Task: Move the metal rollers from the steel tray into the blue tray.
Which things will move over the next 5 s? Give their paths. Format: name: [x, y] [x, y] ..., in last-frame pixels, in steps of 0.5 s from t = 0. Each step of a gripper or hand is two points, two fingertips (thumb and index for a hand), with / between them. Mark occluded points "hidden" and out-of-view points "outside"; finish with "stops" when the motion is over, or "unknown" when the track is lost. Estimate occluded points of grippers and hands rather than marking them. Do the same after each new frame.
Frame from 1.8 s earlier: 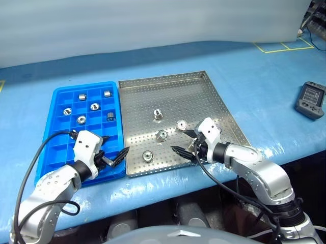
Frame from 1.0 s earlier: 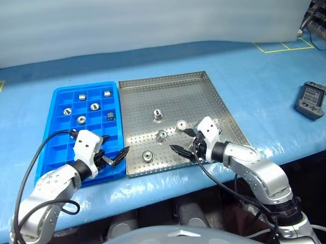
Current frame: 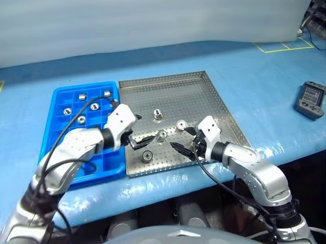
metal roller: [162, 136] [159, 136] [156, 135] hidden hidden hidden [57, 140] [55, 142] [53, 143] stops
metal roller: [148, 157] [145, 157] [143, 157] [146, 156] [150, 155] [150, 155] [147, 156] [144, 157] [143, 157] [143, 158] [131, 154]
metal roller: [158, 114] [155, 114] [151, 114] [155, 114] [161, 114] [161, 114] [157, 114] [153, 114] stops
metal roller: [181, 126] [178, 125] [175, 125] [178, 125] [184, 126] [184, 126] [180, 125] [176, 125] stops
metal roller: [216, 131] hidden hidden hidden [219, 133] [218, 133] [214, 131] [210, 129] stops
left gripper: [142, 117]/[155, 136] [146, 122]/[157, 138] [151, 128]/[160, 139] [112, 127]/[123, 133] [59, 126]/[73, 126] [62, 122]/[84, 123] [105, 117]/[124, 129] [141, 129]/[148, 151] [146, 142]/[145, 166] [144, 150]/[142, 168] [130, 148]/[132, 159]
right gripper: [170, 143]/[184, 129] [170, 144]/[184, 130] [171, 146]/[185, 132] [158, 150]/[171, 133] [140, 155]/[153, 135] [143, 155]/[156, 136] [157, 152]/[170, 135] [164, 151]/[179, 136] [162, 152]/[177, 137] [161, 152]/[175, 137] [157, 154]/[171, 136]

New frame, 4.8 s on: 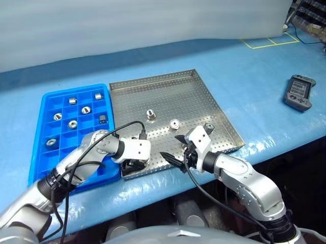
metal roller: [144, 158] [111, 148] [79, 138] hidden hidden hidden [68, 160] stops
metal roller: [151, 114] [155, 114] [159, 114] [159, 114] [157, 113] [153, 111] [149, 109] [160, 120] [158, 139] stops
metal roller: [174, 125] [178, 125] [182, 126] [183, 126] [181, 126] [177, 125] [172, 124] [170, 126] [169, 127] [171, 125] [171, 124]
metal roller: [187, 144] [191, 145] [195, 145] [196, 145] [196, 145] hidden hidden hidden hidden hidden hidden
metal roller: [208, 129] [212, 130] [216, 132] [216, 132] [214, 131] [210, 129] [206, 127] stops
left gripper: [145, 151]/[144, 165] [109, 143]/[115, 150] [73, 135]/[85, 135] [70, 129]/[90, 129] [86, 120]/[110, 122] [110, 117]/[130, 121] [135, 113]/[151, 120] [139, 113]/[155, 119] [140, 112]/[156, 119] [145, 113]/[160, 125] [153, 123]/[163, 141]
right gripper: [160, 152]/[174, 136] [152, 155]/[165, 136] [144, 158]/[156, 137] [143, 158]/[154, 137] [144, 157]/[156, 137] [147, 155]/[160, 136] [150, 153]/[164, 135] [151, 153]/[165, 135] [151, 153]/[165, 135] [152, 157]/[165, 138] [157, 161]/[170, 143]
human hand: outside outside outside outside outside outside [149, 114]/[144, 106] [162, 124]/[157, 114] [207, 151]/[198, 143] [275, 164]/[272, 165] [282, 170]/[281, 169]

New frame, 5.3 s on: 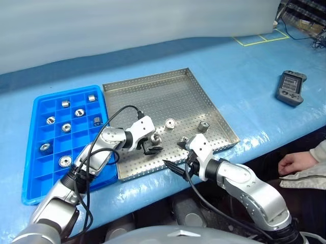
metal roller: [46, 148] [50, 145] [54, 141] hidden hidden [72, 130] hidden hidden [53, 142] stops
metal roller: [65, 162] hidden hidden hidden hidden [88, 145] hidden hidden [72, 156] stops
metal roller: [156, 139] [128, 130] [100, 122] [79, 128] hidden hidden [61, 170] [55, 176] [49, 180] stops
metal roller: [170, 124] [173, 124] [176, 124] hidden hidden [191, 128] [186, 127] [180, 126] [175, 123] [171, 108] [172, 108]
metal roller: [203, 127] [207, 128] [210, 130] [216, 132] [220, 134] [224, 136] [220, 134] [214, 131] [210, 129] stops
left gripper: [153, 129]/[163, 148] [123, 124]/[135, 135] [93, 120]/[107, 121] [70, 130]/[86, 127] [64, 136]/[85, 132] [57, 142]/[84, 136] [89, 131]/[113, 131] [122, 134]/[143, 142] [149, 136]/[167, 151] [150, 138]/[168, 152] [151, 139]/[169, 154]
right gripper: [162, 160]/[177, 143] [156, 155]/[169, 138] [149, 150]/[162, 132] [141, 145]/[154, 126] [137, 150]/[148, 129] [132, 155]/[142, 133] [144, 143]/[158, 126] [155, 134]/[171, 122] [165, 127]/[182, 119] stops
human hand: [281, 172]/[280, 171] [285, 178]/[283, 177] [289, 183]/[286, 182] [293, 189]/[290, 189] [295, 194]/[292, 194] [296, 199]/[293, 198] [265, 179]/[261, 177] [217, 145]/[210, 143] [179, 119]/[169, 116] [174, 112]/[164, 107] [239, 128]/[233, 124]

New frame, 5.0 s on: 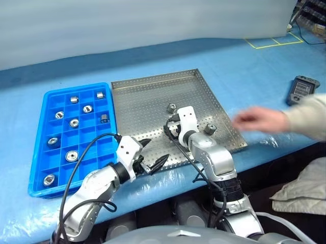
metal roller: [53, 142] [53, 142] [52, 142] [52, 142] [57, 139] [67, 132] [74, 128] [81, 124] [85, 122] [85, 122] [77, 127]
metal roller: [72, 156] [72, 156] [71, 157] [71, 157] [75, 154] [84, 148] [89, 144] [95, 141] [99, 139] [99, 139] [92, 143]
metal roller: [49, 180] [49, 180] [48, 181] [48, 181] [52, 177] [60, 169] hidden [75, 156] [76, 156] hidden hidden
metal roller: [172, 108] [171, 107] [170, 107] [170, 107] [144, 104] [112, 121] [112, 122] [113, 116] [116, 115] [118, 120] [112, 125]
metal roller: hidden hidden hidden hidden hidden [203, 149] [207, 151] [212, 153] [216, 155] [216, 155] [209, 152]
metal roller: [210, 129] [210, 129] [210, 129] [210, 129] [214, 131] [223, 135] [229, 138] [235, 142] [239, 144] [240, 144] [232, 140]
left gripper: [151, 139]/[169, 154] [153, 139]/[171, 155] [154, 139]/[172, 155] [152, 139]/[170, 154] [124, 128]/[146, 134] [95, 139]/[121, 139] [86, 143]/[113, 141] [82, 148]/[110, 145] [83, 148]/[111, 145] [88, 141]/[116, 139] [105, 131]/[130, 134]
right gripper: [165, 127]/[182, 119] [160, 106]/[182, 102] [162, 107]/[179, 104] [164, 108]/[177, 105] [140, 107]/[150, 101] [106, 125]/[116, 116] [107, 126]/[117, 118] [108, 120]/[118, 112] [108, 116]/[118, 106] [104, 111]/[115, 99] [120, 113]/[132, 101]

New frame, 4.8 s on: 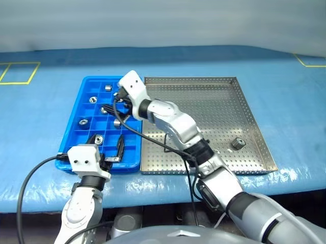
metal roller: [84, 123] [68, 133] [58, 139] [56, 140] [58, 139] [67, 133] [80, 125] [80, 125] [70, 132] [55, 141] [51, 144]
metal roller: [98, 140] [84, 148] [76, 153] [74, 154] [76, 154] [83, 148] [95, 141] [94, 142] [85, 147] [74, 155] [70, 158]
metal roller: hidden hidden [54, 177] [53, 179] [54, 178] [62, 170] [72, 160] [72, 160] [63, 168] [52, 180] [49, 184]
metal roller: [118, 123] [104, 129] [95, 132] [93, 133] [95, 132] [103, 129] [114, 124] [114, 124] [105, 127] [92, 133] [89, 135]
metal roller: [214, 154] [202, 148] [194, 144] [192, 143] [179, 132] [145, 116] [118, 126] [122, 137] [123, 142] [107, 147] [106, 148]
metal roller: [238, 143] [224, 135] [215, 130] [213, 130] [212, 129] hidden [234, 141] [233, 140] [230, 138] [210, 127] [208, 126]
left gripper: [95, 134]/[122, 135] [118, 126]/[142, 133] [137, 125]/[158, 137] [147, 133]/[166, 147] [136, 135]/[156, 147] [102, 137]/[128, 140] [85, 147]/[113, 147] [99, 139]/[126, 141] [117, 131]/[141, 138] [135, 130]/[156, 141] [141, 132]/[161, 145]
right gripper: [102, 106]/[114, 94] [148, 123]/[160, 111] [178, 140]/[190, 125] [184, 149]/[194, 134] [174, 137]/[183, 127] [140, 121]/[150, 111] [114, 132]/[123, 121] [125, 132]/[135, 121] [157, 117]/[172, 108] [192, 119]/[212, 114] [199, 126]/[215, 122]

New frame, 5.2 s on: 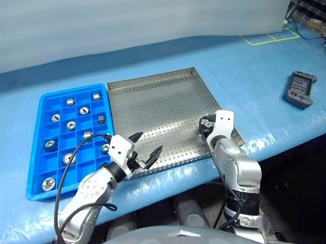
metal roller: [50, 145] [54, 142] [72, 130] [81, 125] [88, 121] [74, 128] [63, 135] stops
metal roller: [69, 159] [73, 156] [88, 146] [95, 142] [100, 138] [89, 145] [79, 151] stops
metal roller: [48, 185] [51, 181] [64, 167] [72, 161] [78, 156] [66, 166] [58, 174] stops
metal roller: [88, 136] [91, 134] [107, 127] [114, 124] [120, 121] [108, 126] [98, 130] [97, 131] [96, 131] [119, 115] [162, 110]
metal roller: [105, 148] hidden [122, 141] hidden hidden [123, 141] [115, 143] stops
metal roller: [207, 126] [186, 113] [129, 114] [120, 136] [112, 155] [102, 162] hidden hidden hidden hidden hidden
left gripper: [143, 133]/[162, 145] [133, 139]/[154, 149] [98, 145]/[125, 148] [91, 154]/[119, 156] [89, 157]/[117, 160] [105, 137]/[131, 144] [118, 133]/[141, 142] [118, 135]/[141, 143] stops
right gripper: [201, 128]/[214, 124] [179, 116]/[192, 109] [125, 119]/[134, 109] [114, 141]/[124, 128] [104, 158]/[116, 141] [134, 119]/[149, 107] [150, 124]/[166, 112] [150, 125]/[166, 113] stops
human hand: outside outside outside outside outside [308, 109]/[302, 98] [102, 125]/[92, 122] [101, 129]/[91, 124] [99, 133]/[89, 127] [122, 121]/[112, 113] [168, 113]/[154, 108]

